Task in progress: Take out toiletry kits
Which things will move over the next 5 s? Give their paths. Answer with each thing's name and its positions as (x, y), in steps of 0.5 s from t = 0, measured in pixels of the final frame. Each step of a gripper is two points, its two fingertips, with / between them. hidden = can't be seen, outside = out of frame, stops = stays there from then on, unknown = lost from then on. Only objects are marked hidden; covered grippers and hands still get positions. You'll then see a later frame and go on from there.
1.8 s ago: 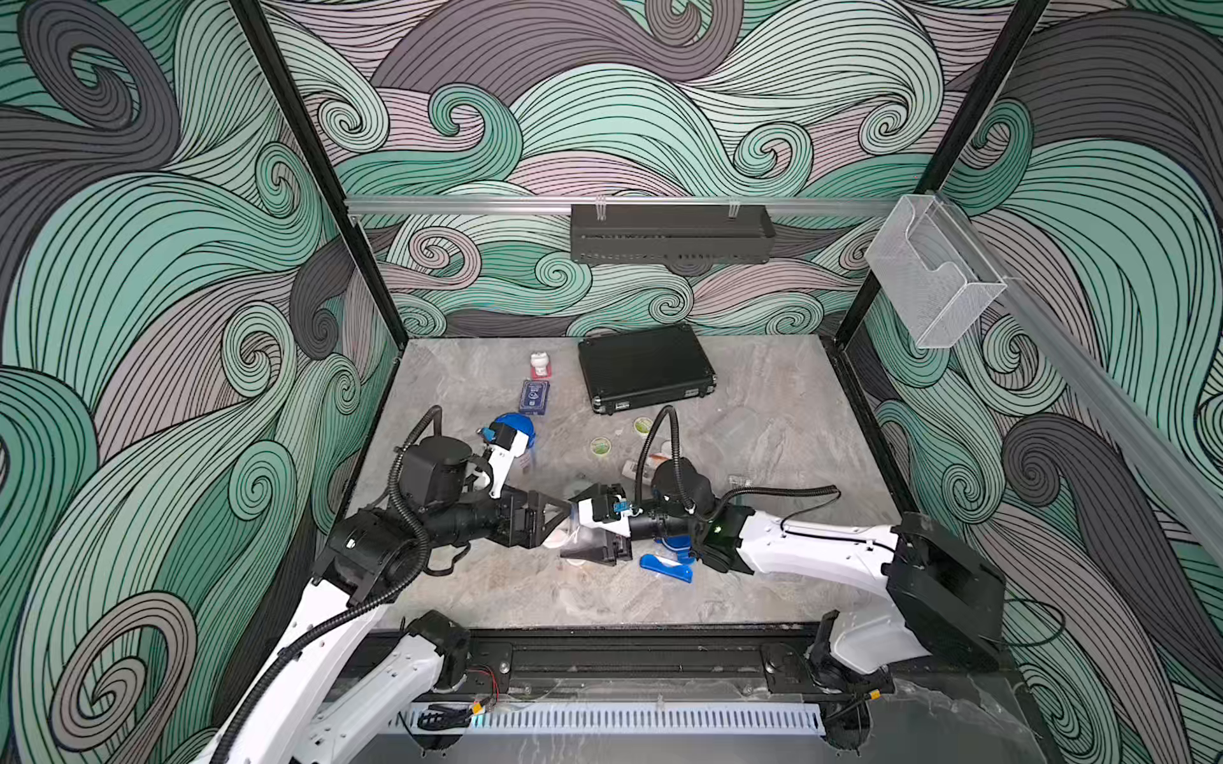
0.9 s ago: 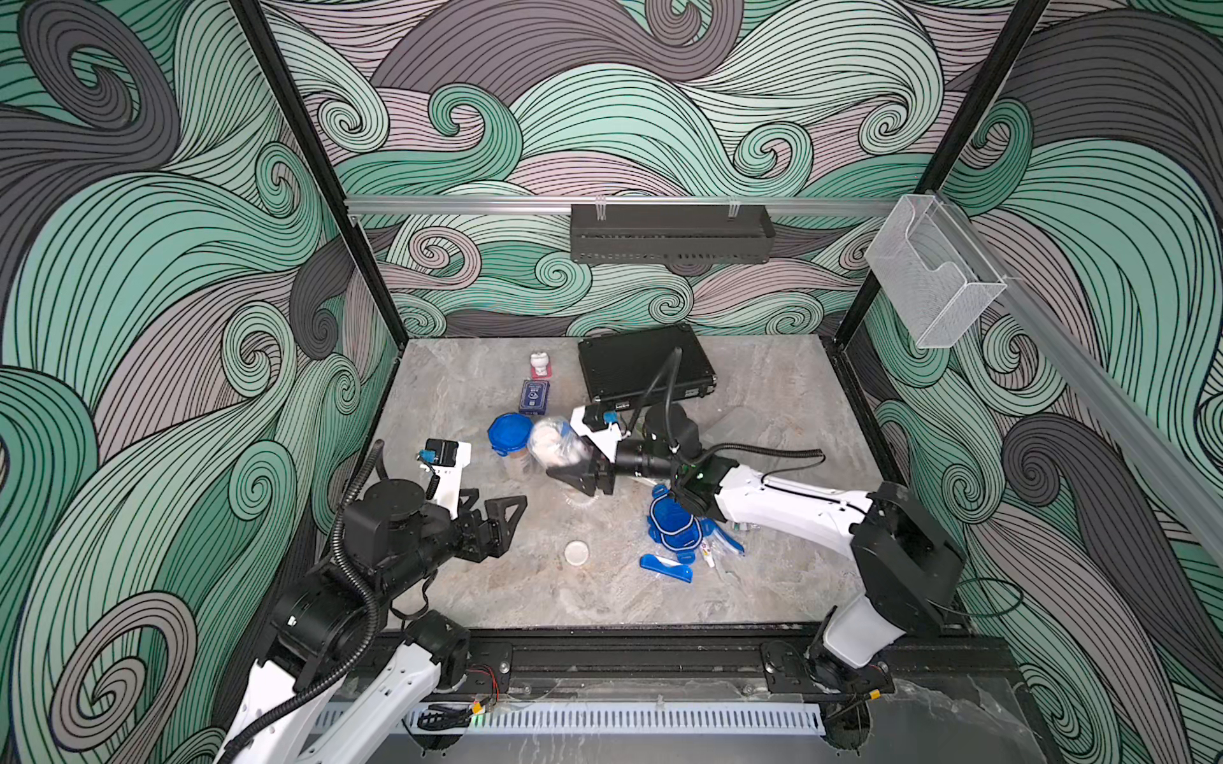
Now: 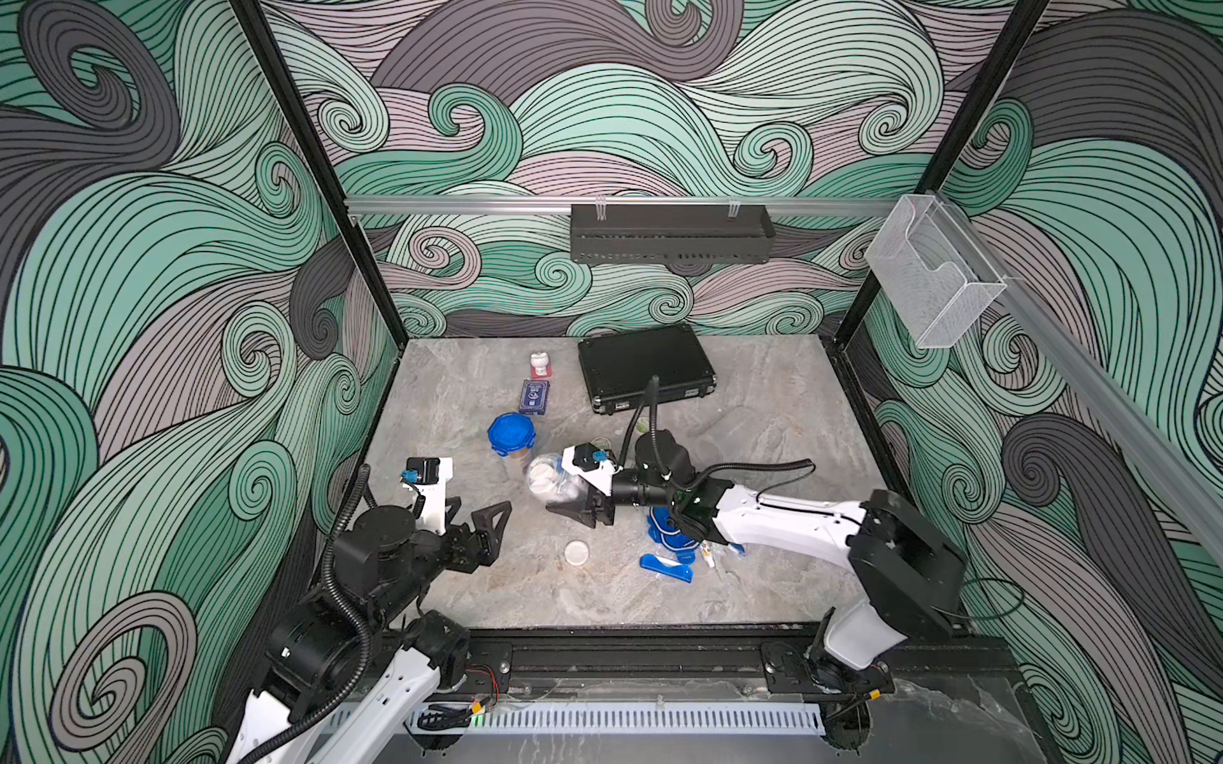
clear open plastic container: (554, 479) (573, 462) (588, 463) (603, 464) (611, 461) (611, 452) (612, 445) (614, 441) (615, 437) (636, 424) (659, 422)
white yellow-capped bottle with green label: (548, 478) (568, 460) (583, 462) (598, 463) (608, 460) (608, 449) (608, 442) (610, 438) (611, 434) (633, 420) (655, 418)
white yellow-capped bottle: hidden hidden hidden hidden (610, 462) (610, 453) (610, 445) (612, 441) (613, 437) (634, 424) (657, 422)
small toothpaste tube: hidden hidden hidden hidden (603, 479) (605, 467) (606, 459) (608, 456) (610, 453) (594, 464) (562, 491)
blue toothbrush: hidden hidden hidden hidden (614, 474) (616, 464) (618, 457) (619, 453) (621, 449) (644, 435) (665, 434)
robot's left gripper: (463, 499)/(509, 503) (464, 498)/(511, 501) (473, 497)/(519, 499) (548, 477)/(588, 484) (560, 477)/(582, 481) (578, 473)/(588, 473) (584, 461)/(595, 461) (595, 454)/(600, 454) (594, 455)/(595, 455) (575, 480)/(576, 480) (565, 501)/(566, 500)
robot's right gripper: (548, 505)/(555, 466) (564, 491)/(575, 446) (575, 467)/(599, 450) (605, 428)/(626, 443) (608, 426)/(622, 450) (611, 415)/(621, 442) (612, 413)/(621, 441) (615, 406)/(623, 435) (617, 405)/(624, 434) (635, 397)/(641, 426) (654, 397)/(665, 421)

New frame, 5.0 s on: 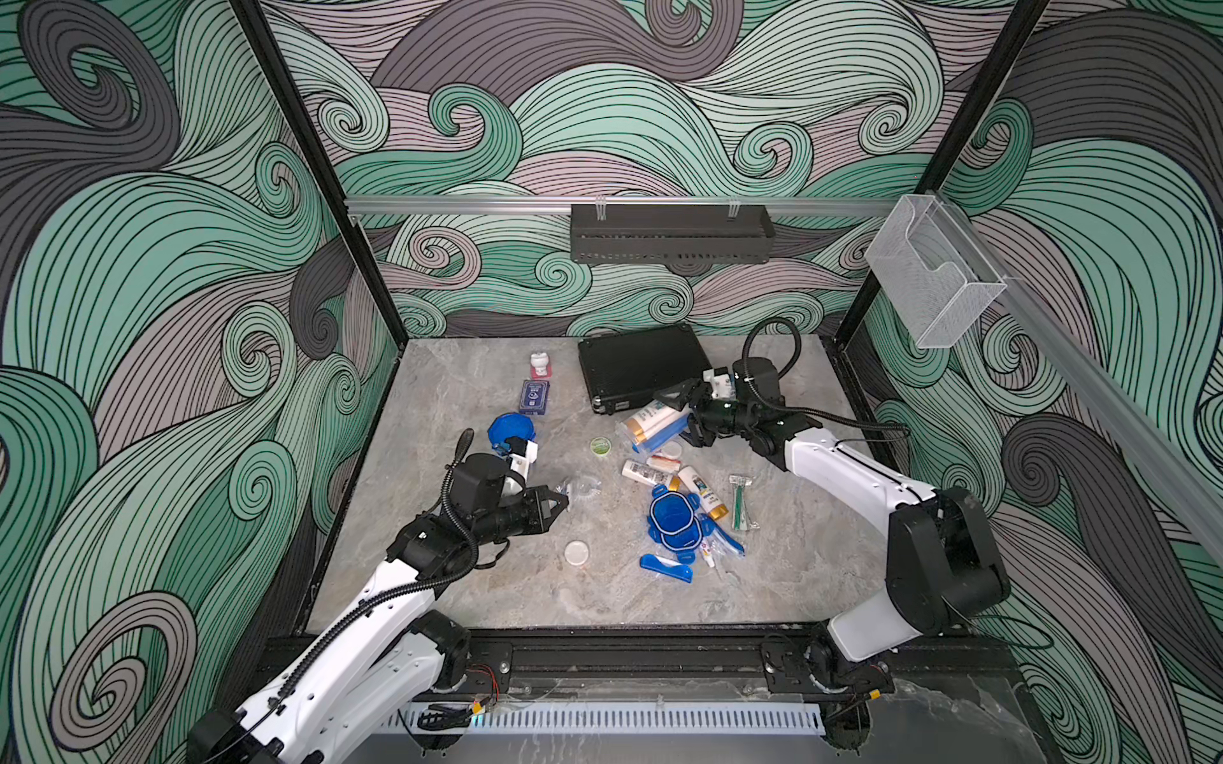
clear open plastic container: (659, 422) (615, 464) (623, 444) (639, 450) (659, 474) (711, 442) (732, 430) stops
white yellow-capped bottle with green label: (655, 418) (596, 495) (536, 646) (512, 707) stops
white yellow-capped bottle: (657, 422) (600, 489) (577, 526) (568, 541) stops
blue toothbrush: (665, 434) (621, 489) (633, 557) (638, 584) (638, 584) (638, 584) (638, 584) (638, 584) hidden hidden hidden
robot's left gripper: (565, 501)/(566, 500) (548, 515)/(568, 510) (535, 515)/(564, 507) (518, 473)/(565, 463) (520, 523)/(564, 516) (490, 512)/(536, 504) (472, 505)/(521, 500) (474, 506)/(524, 502) (437, 497)/(491, 490) (378, 495)/(438, 479) (376, 496)/(435, 479)
robot's right gripper: (654, 397)/(665, 421) (599, 445)/(622, 446) (600, 445)/(623, 433) (617, 451)/(641, 435) (634, 475)/(658, 460) (600, 515)/(619, 490) (590, 456)/(616, 445) (591, 461)/(630, 452) (599, 536)/(607, 485) (573, 686)/(535, 648) (543, 700)/(512, 676)

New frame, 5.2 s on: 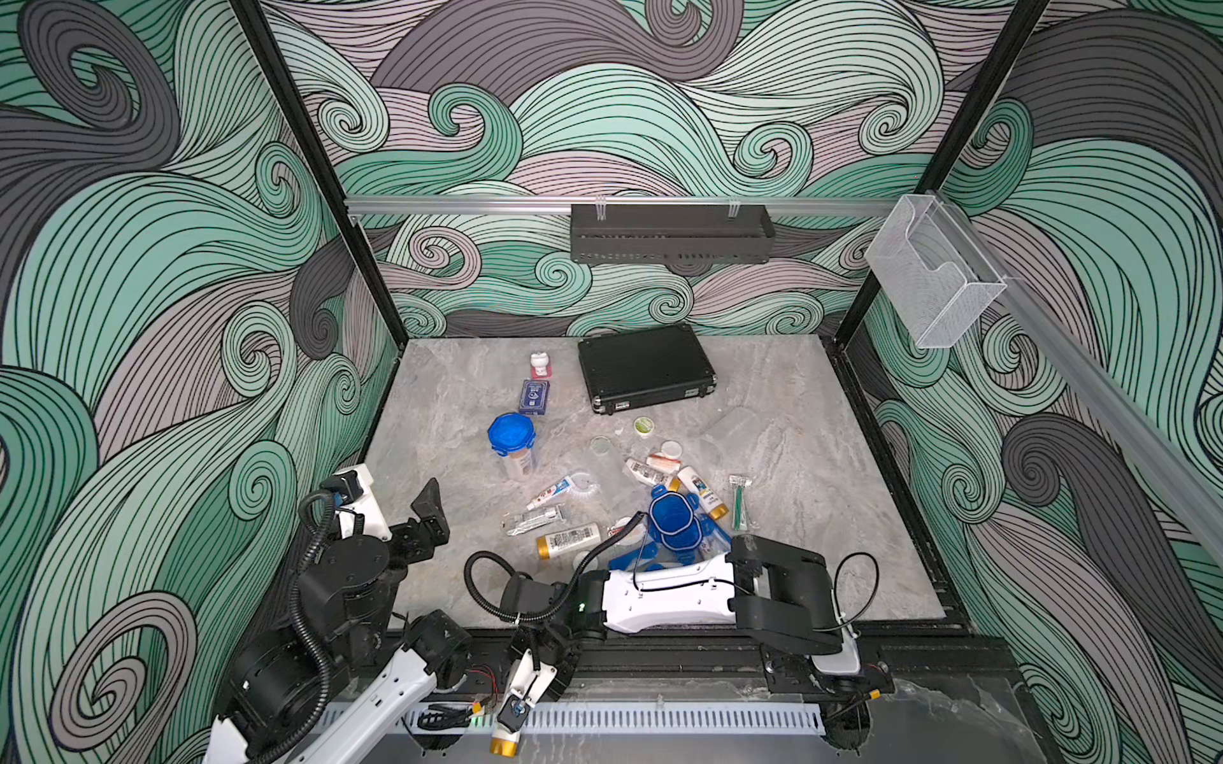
clear container with blue lid: (512, 441) (512, 441) (512, 441) (512, 441) (512, 441) (512, 441) (512, 441) (512, 441) (514, 443) (519, 447) (542, 447)
white yellow-capped bottle with green label: (512, 707) (512, 707) (513, 707) (514, 706) (511, 705) (526, 691) (560, 577) stops
robot's left gripper: (376, 496)/(436, 480) (376, 496)/(436, 480) (379, 496)/(439, 481) (379, 496)/(439, 481) (379, 496)/(439, 481) (379, 495)/(439, 481) (383, 495)/(443, 481) (438, 471)/(498, 463) (467, 435)/(517, 422) (494, 440)/(537, 423) (528, 442)/(561, 422)
robot's right gripper: (535, 699)/(504, 676) (533, 689)/(512, 671) (555, 666)/(534, 642) (524, 700)/(500, 675) (527, 702)/(507, 683) (542, 682)/(530, 668) (570, 586)/(564, 568) (574, 581)/(568, 538) (590, 566)/(596, 520) (595, 514)/(615, 480) (597, 516)/(618, 482)

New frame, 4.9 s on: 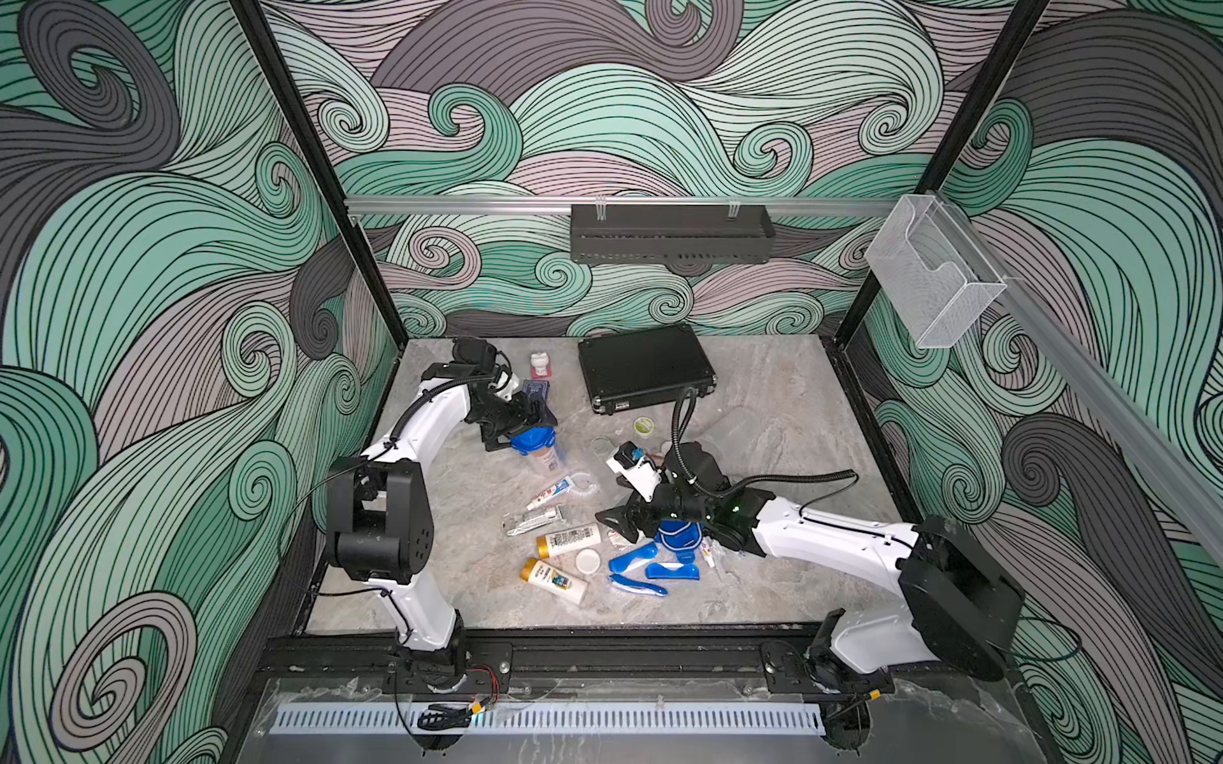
clear container with blue lid: (539, 447) (554, 445) (566, 441) (577, 434) stops
robot's left gripper: (520, 442)/(555, 423) (534, 437)/(568, 420) (544, 428)/(585, 419) (544, 412)/(583, 405) (601, 391)/(602, 390) (598, 412)/(599, 411) stops
robot's right gripper: (597, 516)/(617, 482) (598, 515)/(619, 481) (604, 509)/(626, 476) (608, 504)/(631, 471) (620, 494)/(645, 465) (622, 495)/(647, 466) (622, 492)/(647, 464) (612, 444)/(637, 433) (591, 441)/(608, 442) (576, 439)/(590, 440) (569, 440)/(582, 439)

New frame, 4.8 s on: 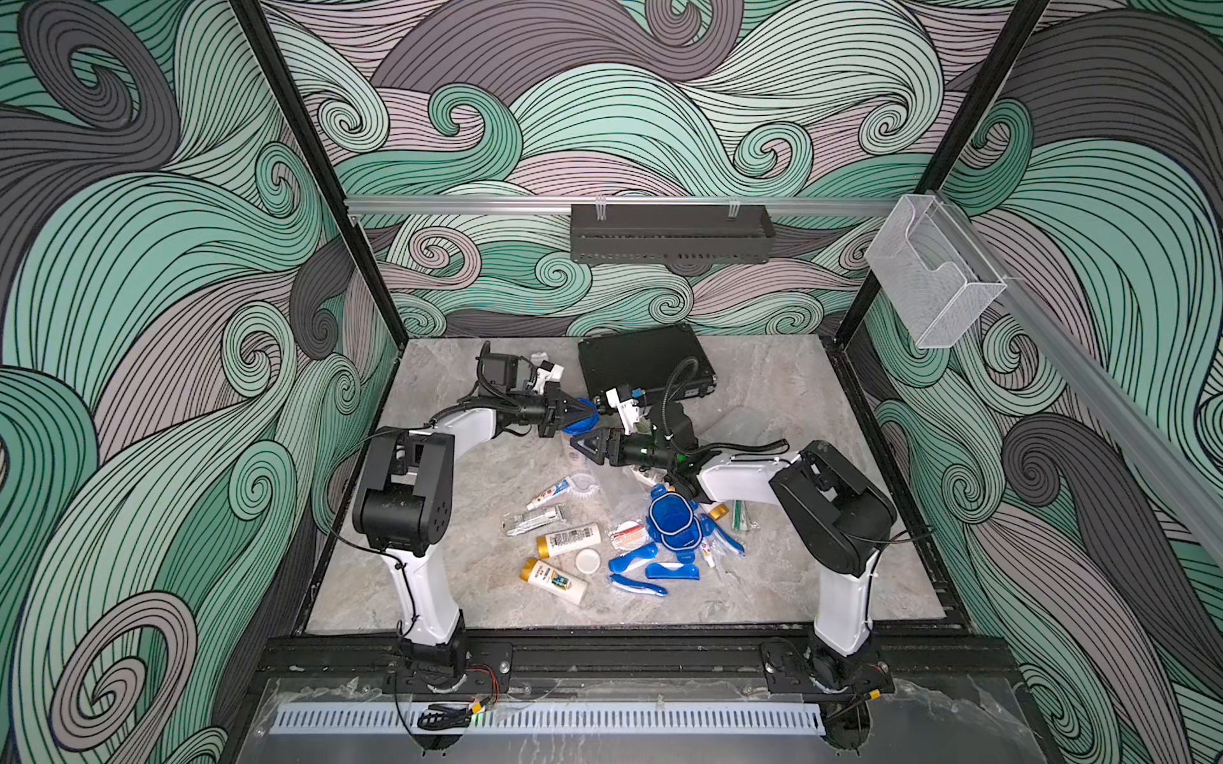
robot's left gripper: (591, 413)/(592, 412) (591, 413)/(592, 412) (593, 415)/(593, 414) (596, 416)/(596, 415) (597, 415)/(598, 414) (587, 411)/(598, 398) (565, 411)/(575, 403) (568, 427)/(576, 420) (568, 414)/(578, 406) (576, 415)/(584, 408) (587, 423)/(590, 418)
robot's right gripper: (571, 440)/(585, 441) (570, 440)/(581, 439) (570, 447)/(577, 446) (568, 452)/(572, 448) (571, 448)/(573, 438) (604, 431)/(611, 421) (605, 411)/(623, 410) (582, 431)/(601, 428) (570, 450)/(588, 446) (576, 448)/(593, 444) (587, 448)/(602, 444)

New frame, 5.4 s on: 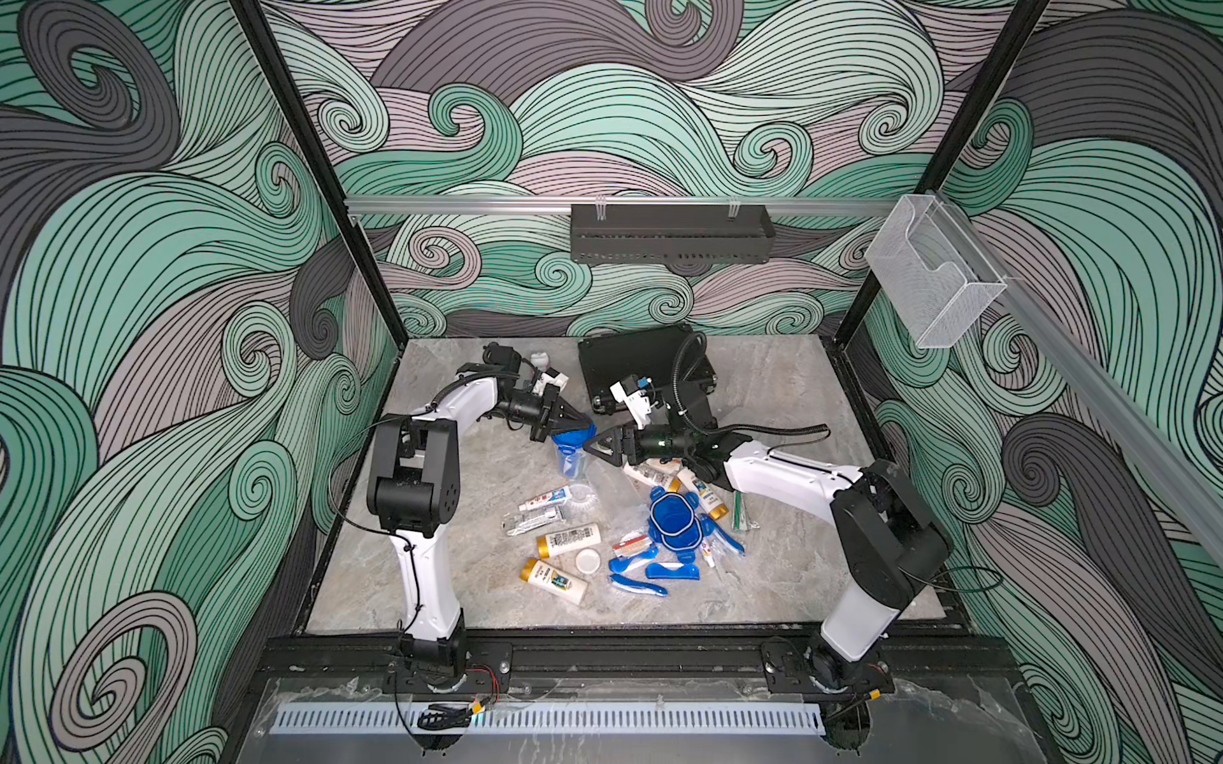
robot's right gripper: (583, 447)/(597, 442) (556, 472)/(574, 458) (555, 468)/(575, 456) (553, 463)/(572, 451) (552, 468)/(565, 454) (550, 472)/(563, 455) (556, 481)/(570, 459) (555, 484)/(568, 461) (545, 479)/(549, 452) (570, 480)/(571, 449) (606, 447)/(615, 427)

